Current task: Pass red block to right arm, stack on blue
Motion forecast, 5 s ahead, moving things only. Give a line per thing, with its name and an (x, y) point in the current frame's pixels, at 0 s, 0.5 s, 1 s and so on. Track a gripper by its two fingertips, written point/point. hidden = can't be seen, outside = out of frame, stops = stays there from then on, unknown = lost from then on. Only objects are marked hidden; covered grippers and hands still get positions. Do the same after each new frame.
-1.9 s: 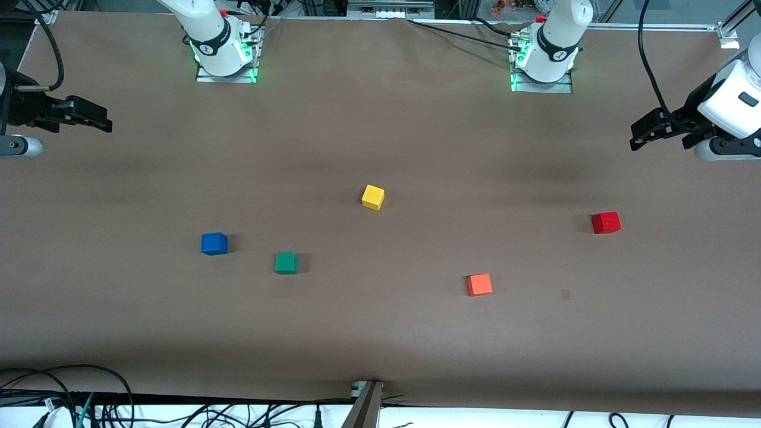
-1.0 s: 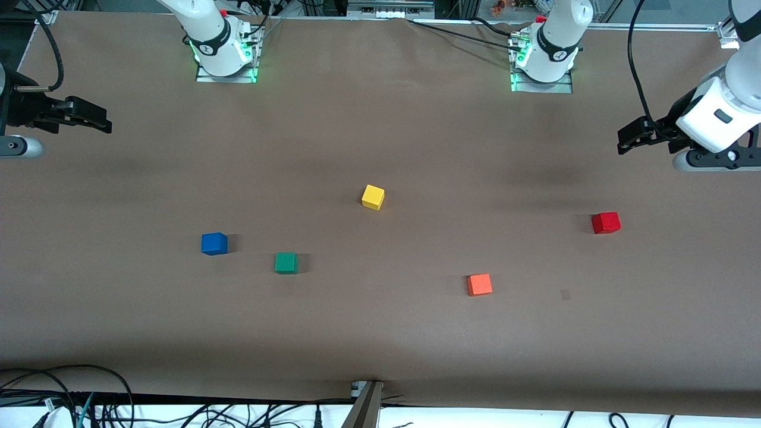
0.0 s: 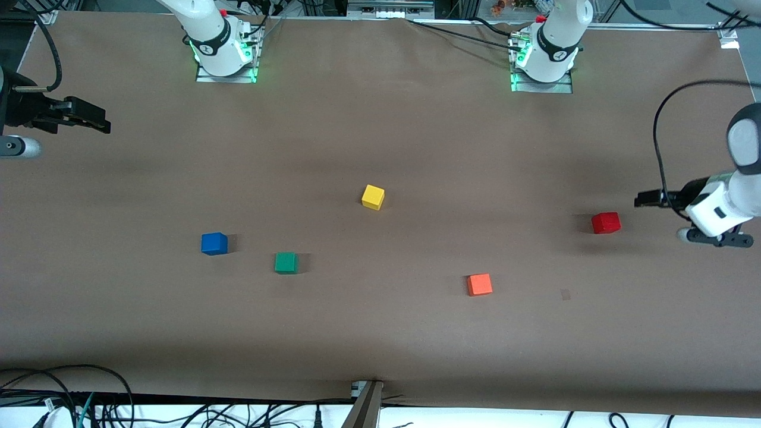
red block: (606, 222) (606, 222) (607, 222) (613, 224) (603, 228) (559, 235) (515, 242) (451, 222) (384, 196) (350, 192) (347, 197)
robot's left gripper: (637, 202)/(673, 206) (609, 226)/(643, 232) (591, 225)/(622, 229) (595, 224)/(613, 227) (611, 231)/(630, 240) (566, 238)/(580, 253) (505, 234)/(513, 255) (444, 214)/(449, 239) (378, 188)/(381, 213) (339, 183)/(343, 208) (339, 187)/(343, 213)
robot's right gripper: (59, 129)/(107, 129) (59, 129)/(107, 129) (59, 129)/(107, 129) (59, 129)/(107, 129) (65, 135)/(112, 135) (91, 146)/(137, 143) (149, 160)/(187, 154) (239, 185)/(260, 181) (307, 200)/(315, 200) (322, 206)/(329, 207) (331, 204)/(339, 202)

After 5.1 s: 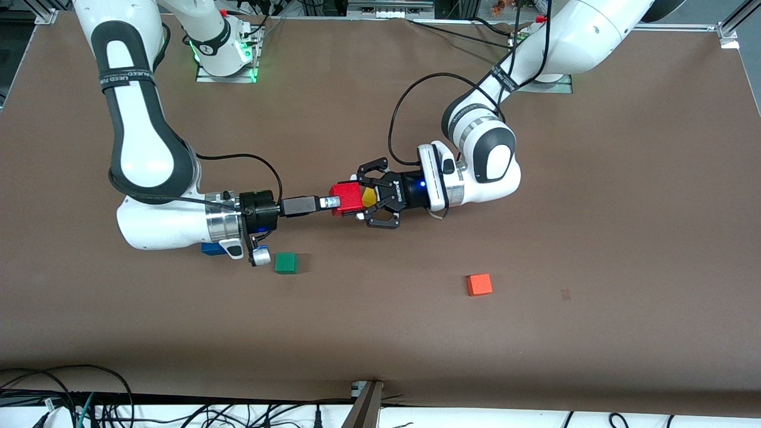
red block: (347, 197) (341, 202) (336, 205) (331, 208) (310, 214) (257, 227) (220, 240) (203, 234) stops
robot's left gripper: (338, 188)/(343, 214) (332, 193)/(337, 219) (332, 195)/(338, 220) (338, 188)/(348, 232) (380, 198)/(386, 243) (414, 205)/(420, 245) (452, 214)/(457, 251) (510, 213)/(512, 252) (543, 198)/(560, 234) (566, 184)/(603, 207) (627, 177)/(678, 185)
robot's right gripper: (332, 203)/(340, 201) (333, 202)/(343, 198) (339, 202)/(345, 198) (339, 202)/(345, 198) (310, 213)/(321, 208) (236, 230)/(256, 223) (207, 241)/(228, 235) (193, 231)/(213, 229) stops

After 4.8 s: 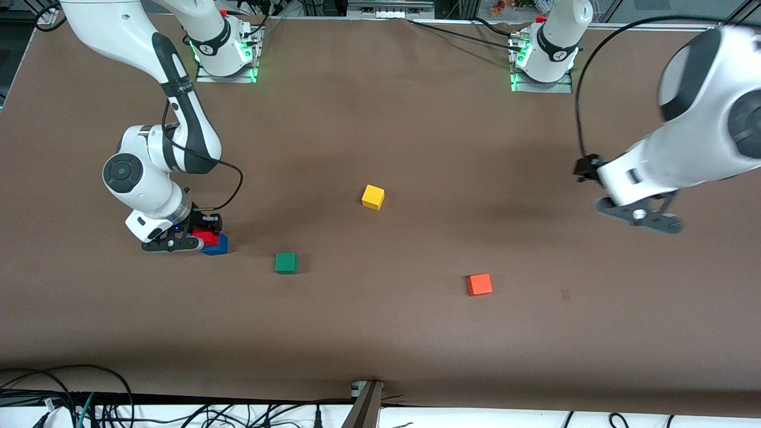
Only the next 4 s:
robot's left gripper: (585, 177)/(630, 191) (663, 161)/(714, 160) (643, 156)/(692, 153) (637, 154)/(686, 152) stops
robot's right gripper: (196, 234)/(215, 233) (196, 235)/(215, 234) (196, 236)/(215, 235) (196, 236)/(215, 235) (185, 238)/(219, 237) (161, 228)/(198, 226) (110, 185)/(153, 184) (54, 156)/(101, 155) (39, 113)/(88, 112)

